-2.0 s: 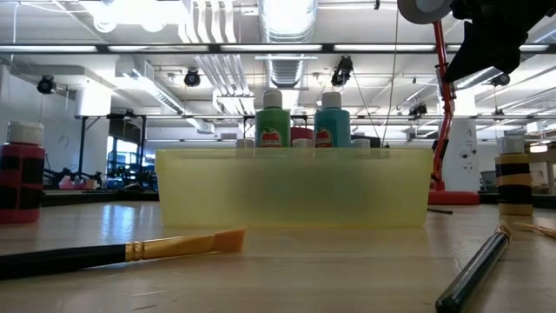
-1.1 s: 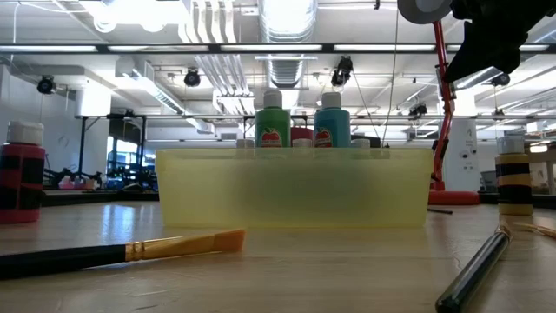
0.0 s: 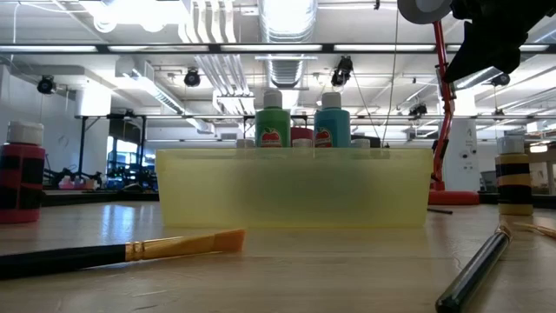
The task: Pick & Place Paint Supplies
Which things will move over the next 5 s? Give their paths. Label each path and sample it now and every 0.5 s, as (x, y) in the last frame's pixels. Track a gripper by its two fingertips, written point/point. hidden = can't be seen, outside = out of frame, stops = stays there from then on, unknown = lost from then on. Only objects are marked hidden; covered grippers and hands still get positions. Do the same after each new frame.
robot's left gripper: outside outside outside outside outside outside outside outside outside outside (4, 3)/outside

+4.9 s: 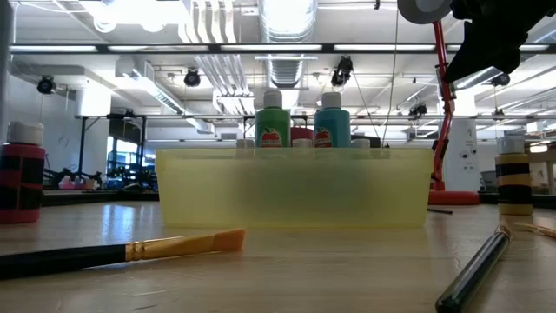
dark grey paint bottle: (0, 80) (70, 73) (146, 69) (188, 79) (207, 124) (211, 150) (212, 153) (219, 155) stops
translucent yellow plastic bin: (295, 187) (295, 187) (295, 187) (295, 187) (293, 187) (283, 187) stops
robot's left gripper: outside (85, 24)/(75, 7) (160, 29)/(157, 15) (186, 48)/(184, 38) (203, 90)/(201, 85) (208, 109)/(206, 106) (209, 111)/(207, 108) (213, 106)/(211, 103) (226, 50)/(224, 43) (208, 51)/(206, 51) outside

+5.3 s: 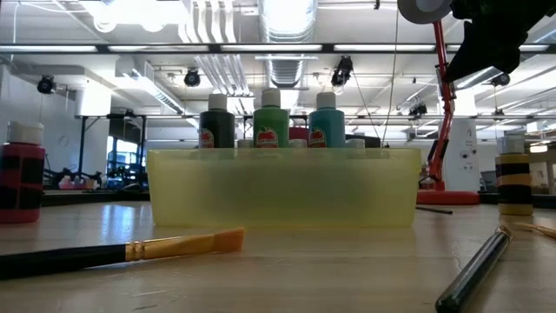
robot's right gripper: (443, 81)/(443, 81) (443, 81)/(443, 81) (443, 81)/(443, 81) (441, 80)/(441, 80) (422, 59)/(422, 59) (415, 72)/(416, 73) (418, 110)/(430, 115) (406, 147)/(422, 151) (400, 171)/(413, 173) (392, 186)/(408, 188) (393, 203)/(404, 204)

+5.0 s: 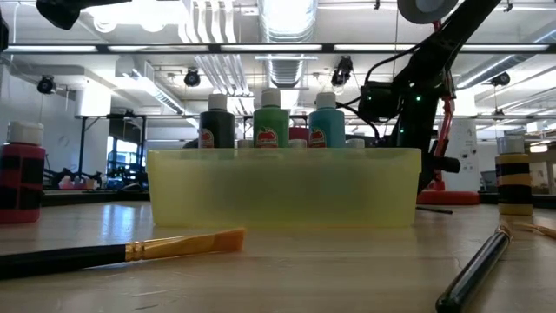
thin black paintbrush: (424, 208) (424, 208) (433, 208) (426, 190) (414, 167) (396, 136) (353, 66) (324, 59) (298, 67) (291, 93) (288, 122)
robot's right gripper: (393, 203)/(404, 204) (396, 207)/(402, 207) (398, 206)/(398, 206) (390, 185)/(390, 185) (381, 160)/(381, 160) (365, 116)/(365, 116) (335, 31)/(335, 31) (294, 6)/(294, 6) (286, 23)/(286, 23) (295, 41)/(295, 41) (282, 81)/(282, 81)

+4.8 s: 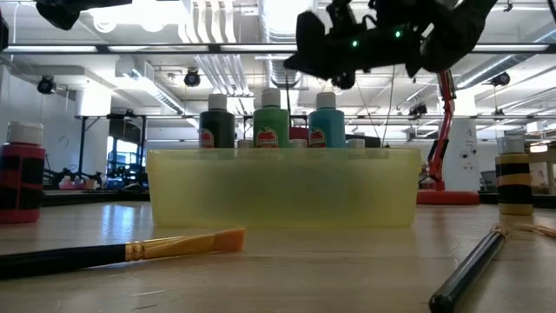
thin black paintbrush: (289, 110) (288, 130) hidden hidden hidden hidden hidden hidden hidden hidden hidden
robot's left gripper: outside outside outside outside outside outside outside outside outside outside (198, 33)/(204, 25)
robot's right gripper: (286, 63)/(286, 63) (282, 95)/(282, 95) (284, 109)/(284, 109) (283, 109)/(285, 109) (277, 80)/(286, 85) (279, 78)/(292, 82) (291, 102)/(304, 105) (345, 87)/(353, 88) (381, 59)/(385, 61) (389, 46)/(392, 48) (388, 50)/(389, 51)

